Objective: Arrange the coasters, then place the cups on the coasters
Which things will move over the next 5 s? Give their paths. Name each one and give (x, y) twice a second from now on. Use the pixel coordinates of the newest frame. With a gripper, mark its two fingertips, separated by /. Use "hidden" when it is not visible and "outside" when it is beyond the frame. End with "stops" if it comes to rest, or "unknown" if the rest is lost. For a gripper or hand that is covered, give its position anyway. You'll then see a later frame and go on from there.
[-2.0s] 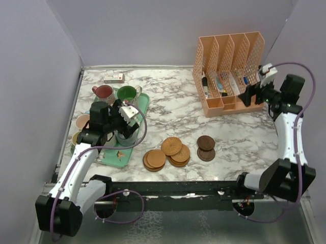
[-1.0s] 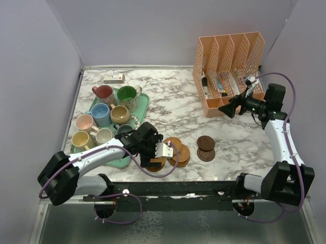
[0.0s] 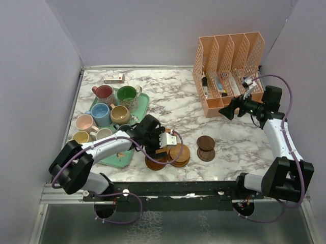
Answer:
woven rattan coaster: (168, 139) (168, 138) (167, 137) (167, 135) (167, 131) (166, 127) (166, 123) (166, 120) stops
robot's left gripper: (159, 141)/(160, 158) (156, 143)/(156, 159) (163, 126)/(167, 143) (165, 125)/(169, 139) (163, 120)/(169, 133) (162, 112)/(168, 123) (160, 108)/(167, 120) (162, 111)/(169, 123) (161, 108)/(168, 122) (159, 111)/(166, 125) (159, 111)/(165, 126)
robot's right gripper: (219, 110)/(230, 103) (220, 110)/(231, 103) (220, 110)/(231, 103) (220, 110)/(232, 102) (220, 110)/(231, 103) (221, 110)/(232, 103) (221, 110)/(232, 103) (219, 110)/(230, 104) (207, 115)/(215, 110) (205, 109)/(212, 106) (211, 102)/(218, 99)

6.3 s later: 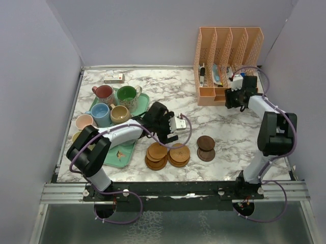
woven rattan coaster: (180, 152) (180, 152) (181, 140) (183, 129) (183, 126) (184, 123) stops
dark walnut coaster: (206, 143) (206, 143) (206, 143) (206, 143) (206, 143) (206, 143) (206, 143) (206, 143) (205, 136) (204, 124) (204, 120)
robot's left gripper: (170, 126)/(173, 141) (180, 143)/(177, 159) (183, 134)/(182, 148) (181, 123)/(184, 134) (182, 117)/(186, 127) (178, 115)/(184, 128) (167, 112)/(173, 128) (162, 112)/(168, 129) stops
robot's right gripper: (226, 105)/(234, 103) (220, 111)/(229, 107) (219, 112)/(227, 108) (219, 113)/(227, 109) (219, 113)/(227, 109) (216, 116)/(224, 110) (212, 144)/(216, 134) (206, 149)/(208, 139) (205, 143)/(208, 134) (202, 129)/(205, 123) (200, 124)/(205, 118)

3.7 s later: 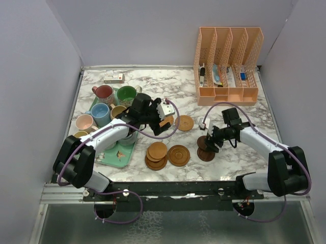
dark walnut coaster: (206, 143) (205, 131) (204, 121) stops
robot's left gripper: (162, 112)/(168, 129) (161, 113)/(167, 129) (160, 112)/(166, 128) (160, 111)/(166, 128) (156, 108)/(163, 125) (153, 107)/(161, 123) stops
robot's right gripper: (205, 149)/(207, 138) (204, 137)/(207, 130) (201, 127)/(205, 121) (198, 124)/(203, 117) (186, 126)/(190, 117) (182, 128)/(185, 119) (181, 125)/(185, 117) (182, 124)/(186, 114) (196, 142)/(199, 131) (205, 153)/(207, 145) (206, 150)/(209, 143)

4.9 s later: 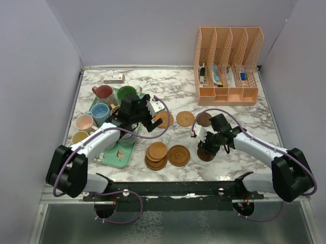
dark walnut coaster: (206, 153) (209, 146) (224, 133) (230, 121) (227, 120) (226, 119) stops
robot's left gripper: (153, 107)/(161, 123) (153, 107)/(161, 123) (153, 107)/(161, 123) (153, 107)/(161, 123) (153, 107)/(161, 123) (153, 107)/(161, 123) (153, 107)/(161, 123) (153, 107)/(161, 123) (153, 107)/(161, 123) (152, 107)/(160, 123) (154, 113)/(159, 130)
robot's right gripper: (206, 152)/(208, 144) (213, 141)/(217, 135) (228, 127)/(233, 122) (226, 115)/(231, 111) (222, 114)/(226, 111) (221, 115)/(225, 112) (222, 120)/(227, 117) (221, 120)/(225, 116) (219, 119)/(223, 116) (218, 118)/(222, 115) (218, 115)/(224, 110)

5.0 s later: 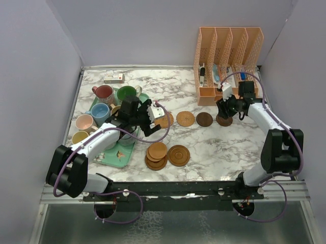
plain light wooden coaster: (157, 150) (157, 150) (157, 150) (157, 149) (157, 147) (158, 144) (160, 144) (162, 143) stops
plain light wooden coaster: (155, 154) (155, 154) (155, 154) (155, 154) (155, 154) (156, 151) (158, 149) stops
robot's left gripper: (154, 112)/(159, 129) (160, 138)/(159, 156) (157, 142)/(156, 160) (159, 143)/(157, 160) (160, 139)/(160, 153) (162, 134)/(163, 147) (165, 133)/(167, 144) (168, 132)/(171, 146) (165, 129)/(168, 145) (162, 131)/(166, 146) (156, 134)/(160, 149)
robot's right gripper: (218, 115)/(224, 110) (215, 124)/(222, 119) (214, 125)/(221, 119) stops

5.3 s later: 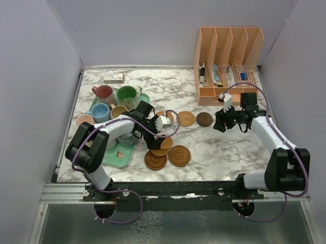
plain light wooden coaster: (164, 142) (176, 142) (189, 142) (207, 144) (212, 144) (212, 144) (214, 143) (218, 141) (221, 140) (225, 137) (227, 135)
brown ringed wooden coaster: (179, 156) (179, 156) (179, 156) (190, 153) (195, 153) stops
robot's left gripper: (156, 135)/(160, 149) (166, 135)/(168, 148) (183, 136)/(184, 149) (202, 140)/(204, 153) (185, 135)/(186, 151) (175, 127)/(177, 144) (175, 128)/(176, 145) (174, 127)/(176, 145) stops
robot's right gripper: (214, 127)/(220, 121) (214, 127)/(220, 121) (214, 128)/(220, 122) (224, 125)/(233, 120) (216, 135)/(221, 129) (210, 148)/(213, 141) (213, 144)/(217, 135) (220, 139)/(227, 131) (226, 136)/(232, 129) (232, 132)/(239, 126) (233, 132)/(240, 125)

